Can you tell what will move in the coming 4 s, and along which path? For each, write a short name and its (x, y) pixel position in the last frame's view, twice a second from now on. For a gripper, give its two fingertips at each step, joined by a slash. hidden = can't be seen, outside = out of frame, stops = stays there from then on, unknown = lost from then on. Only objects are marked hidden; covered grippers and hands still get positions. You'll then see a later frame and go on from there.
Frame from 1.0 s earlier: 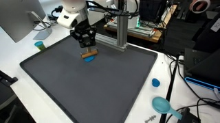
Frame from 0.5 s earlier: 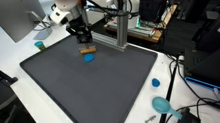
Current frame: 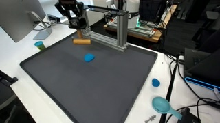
wooden roller with handle: (81, 38) (86, 22) (91, 25) (102, 26) (104, 26) (103, 26) (107, 24) (109, 23) (110, 23)
gripper: (72, 22)/(79, 22) outside (81, 5)/(88, 5) (96, 8)/(101, 8) (100, 7)/(105, 9) (98, 8)/(103, 9) (101, 5)/(107, 5) (106, 4)/(112, 4) (105, 1)/(115, 0)

